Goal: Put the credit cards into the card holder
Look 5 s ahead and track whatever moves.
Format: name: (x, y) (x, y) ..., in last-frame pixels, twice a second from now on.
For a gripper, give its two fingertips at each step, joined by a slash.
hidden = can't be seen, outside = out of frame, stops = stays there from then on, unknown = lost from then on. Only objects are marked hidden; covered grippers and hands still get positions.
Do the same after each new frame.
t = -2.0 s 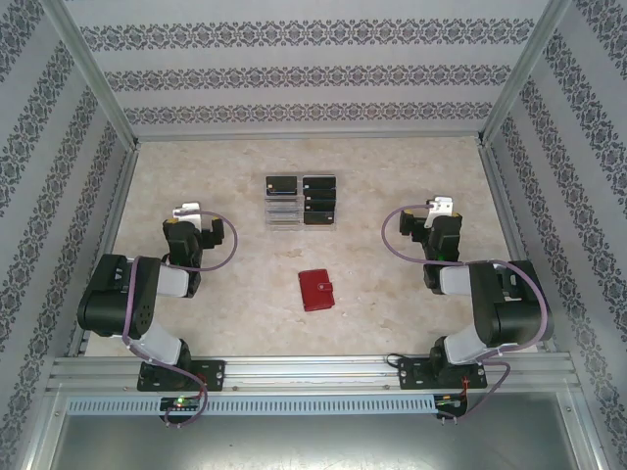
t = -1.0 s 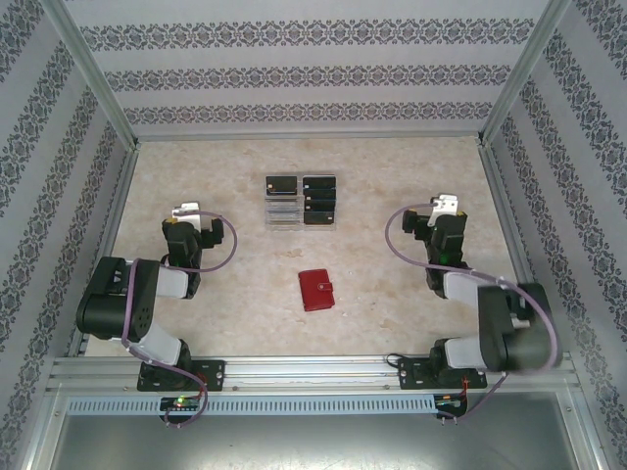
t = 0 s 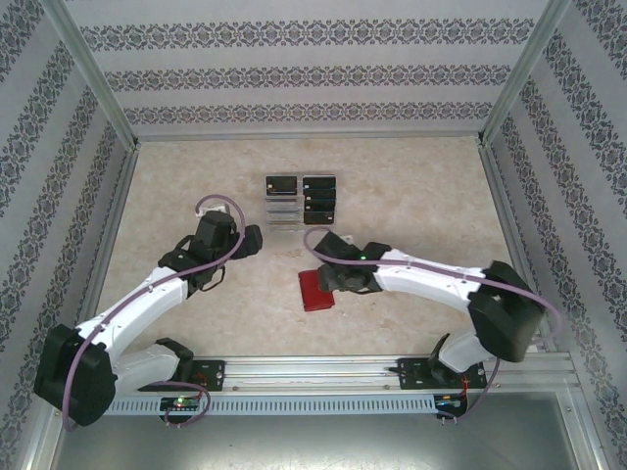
red card holder: (316, 290) (316, 290) (319, 290) (318, 288) (309, 283) (308, 280) (308, 277) (305, 276) (302, 274) stops
robot's left gripper: (220, 240)/(253, 233) (219, 252)/(252, 242) (218, 254)/(251, 244) (220, 255)/(253, 245) (249, 253)/(276, 242) (274, 262)/(295, 253) (293, 264)/(300, 260) (294, 251)/(294, 251) (294, 248)/(294, 248) stops
robot's right gripper: (328, 279)/(351, 276) (316, 285)/(333, 280) (320, 286)/(331, 283) (325, 285)/(326, 285) (315, 278)/(316, 277) (313, 276)/(314, 276) (313, 272)/(314, 271) (330, 270)/(334, 269) (319, 268)/(338, 269) (319, 272)/(329, 272) (322, 273)/(330, 274)

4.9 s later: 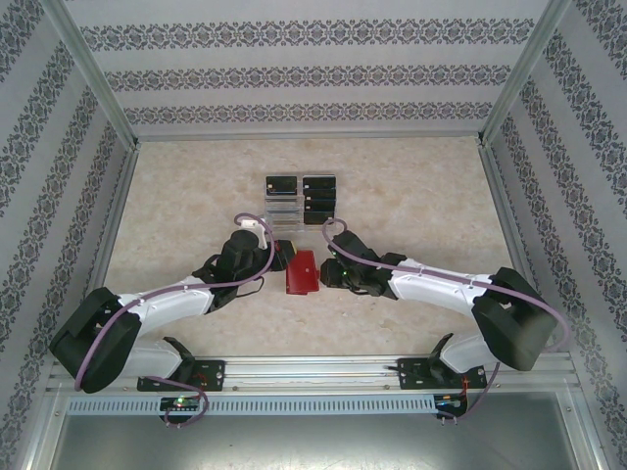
red card holder: (302, 272) (300, 272) (301, 272) (304, 272) (309, 268) (309, 272) (321, 274) stops
robot's left gripper: (294, 245)/(295, 245) (294, 245)/(295, 245) (289, 244)/(294, 243) (269, 257)/(287, 255) (276, 256)/(297, 253) (278, 259)/(298, 256) (281, 260)/(301, 257) (285, 259)/(305, 256) (292, 258)/(306, 256) (292, 256)/(309, 254) (295, 262)/(308, 260)
robot's right gripper: (324, 273)/(331, 274) (315, 274)/(320, 274) (319, 275)/(319, 275) (320, 275)/(321, 275) (314, 262)/(314, 262) (328, 269)/(328, 269) (358, 287)/(359, 287) (358, 285)/(359, 285) (364, 287)/(364, 287) stops

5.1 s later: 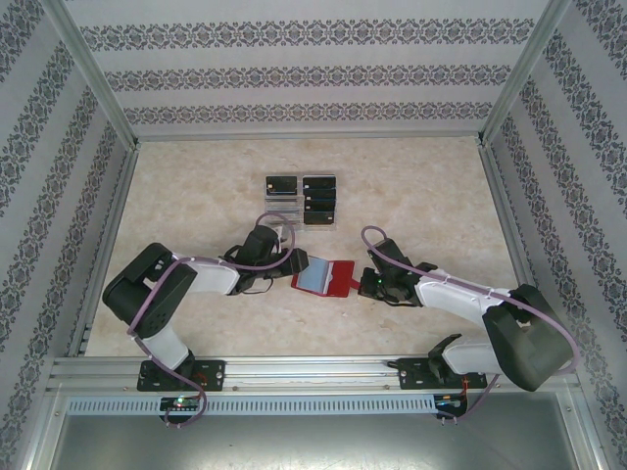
red card holder: (323, 277) (324, 276) (325, 274) (312, 263) (306, 271) (307, 272) (306, 273) (300, 279) (298, 282) stops
robot's left gripper: (297, 262)/(307, 259) (301, 261)/(307, 259) (304, 259)/(304, 258) (293, 242)/(293, 242) (292, 254)/(292, 254) (302, 258)/(303, 258) (288, 256)/(288, 256) (275, 266)/(276, 266) (270, 272)/(270, 272) stops
robot's right gripper: (364, 287)/(365, 287) (364, 287)/(365, 287) (364, 287)/(365, 287) (347, 268)/(361, 271) (320, 273)/(328, 275) (315, 271)/(323, 273) (330, 266)/(343, 268) (305, 260)/(321, 261) (306, 270)/(322, 270) (303, 265)/(319, 264) (300, 273)/(316, 271)

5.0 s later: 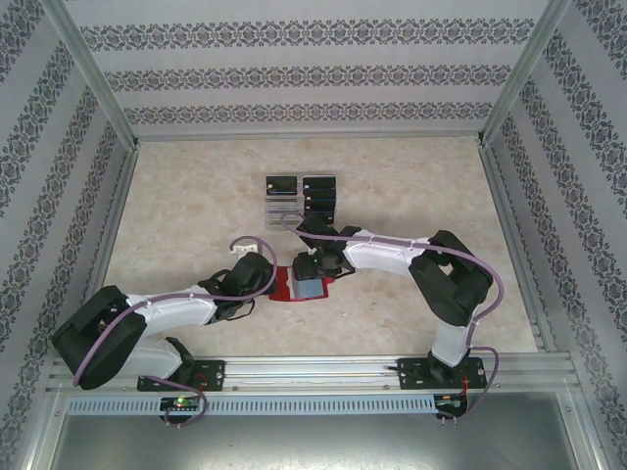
red card holder: (298, 283) (298, 284) (296, 286) (292, 288) (288, 291) (287, 293) (286, 294) (286, 293) (289, 287) (291, 282) (299, 276)
robot's left gripper: (271, 273)/(271, 273) (270, 277)/(270, 276) (260, 278)/(275, 276) (236, 277)/(259, 269) (220, 281)/(244, 271) (218, 284)/(243, 275) (221, 268)/(245, 258) (226, 268)/(250, 258) (230, 270)/(253, 260) (239, 262)/(263, 253) (253, 259)/(277, 252)
robot's right gripper: (300, 273)/(316, 271) (288, 276)/(303, 275) (283, 278)/(298, 278) (275, 281)/(290, 280) (259, 287)/(276, 285) (257, 299)/(274, 295) (249, 316)/(265, 310) (294, 265)/(311, 261) (297, 261)/(298, 260) (321, 254)/(321, 254) (341, 266)/(342, 266)

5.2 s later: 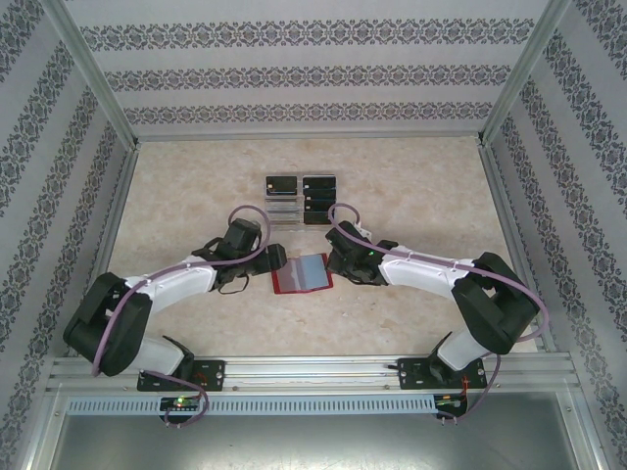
clear acrylic card rack: (301, 202) (301, 202) (301, 202) (301, 202) (301, 202) (302, 202) (303, 202) (311, 204) (335, 215) (356, 225) (362, 228)
black credit card: (319, 185) (319, 185) (319, 185) (319, 185) (319, 185) (320, 185) (321, 185) (329, 188) (356, 207) (378, 223) (384, 228)
black credit card: (281, 185) (281, 185) (281, 185) (281, 185) (281, 185) (282, 185) (284, 186) (294, 185) (327, 190) (351, 198) (358, 201)
black credit card: (319, 202) (319, 202) (319, 202) (319, 202) (319, 202) (320, 202) (322, 203) (330, 207) (352, 222) (371, 236) (377, 240)
black credit card: (318, 217) (318, 217) (318, 217) (318, 217) (318, 217) (319, 218) (321, 218) (326, 222) (345, 235) (363, 247) (368, 252)
robot's left gripper: (257, 263)/(282, 257) (262, 273)/(288, 274) (255, 273)/(282, 275) (256, 266)/(289, 267) (238, 195)/(264, 179) (257, 181)/(274, 161) (267, 182)/(282, 162) (278, 177)/(294, 158) (314, 175)/(331, 158) (345, 184)/(364, 169) (326, 175)/(344, 159)
robot's right gripper: (338, 263)/(339, 263) (338, 264)/(339, 264) (339, 265)/(340, 266) (334, 227)/(351, 233) (340, 190)/(362, 202) (341, 176)/(356, 197) (339, 175)/(350, 198) (343, 178)/(350, 202) (372, 201)/(376, 226) (400, 211)/(406, 237) (400, 206)/(418, 227)

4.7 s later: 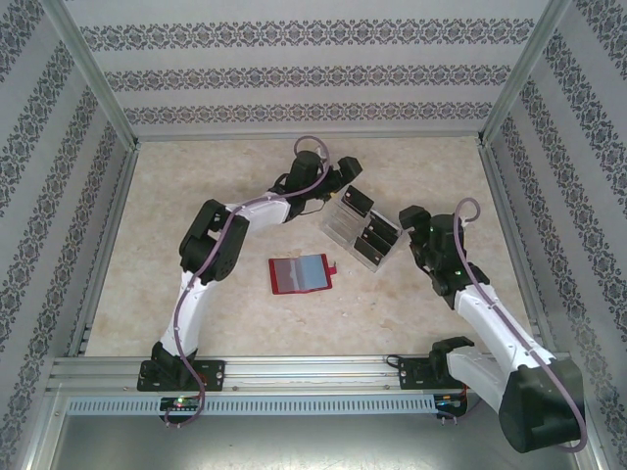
black credit card: (384, 228) (384, 228) hidden hidden hidden hidden hidden hidden hidden hidden (305, 256)
robot's left gripper: (340, 183)/(359, 167) (311, 171)/(330, 154) (254, 221)/(284, 212) (233, 250)/(263, 238) (236, 250)/(265, 238) (236, 249)/(265, 236) (237, 249)/(266, 236) (239, 247)/(268, 235) (245, 256)/(279, 255) (249, 268)/(282, 273) (243, 271)/(276, 277)
robot's right gripper: (406, 213)/(415, 239) (377, 198)/(399, 210) (329, 216)/(338, 213) (326, 229)/(334, 224) (330, 231)/(335, 227) (333, 231)/(337, 229) (335, 230)/(336, 230) (328, 217)/(329, 217) (322, 210)/(322, 209) (318, 251)/(319, 251) (309, 260)/(309, 260)

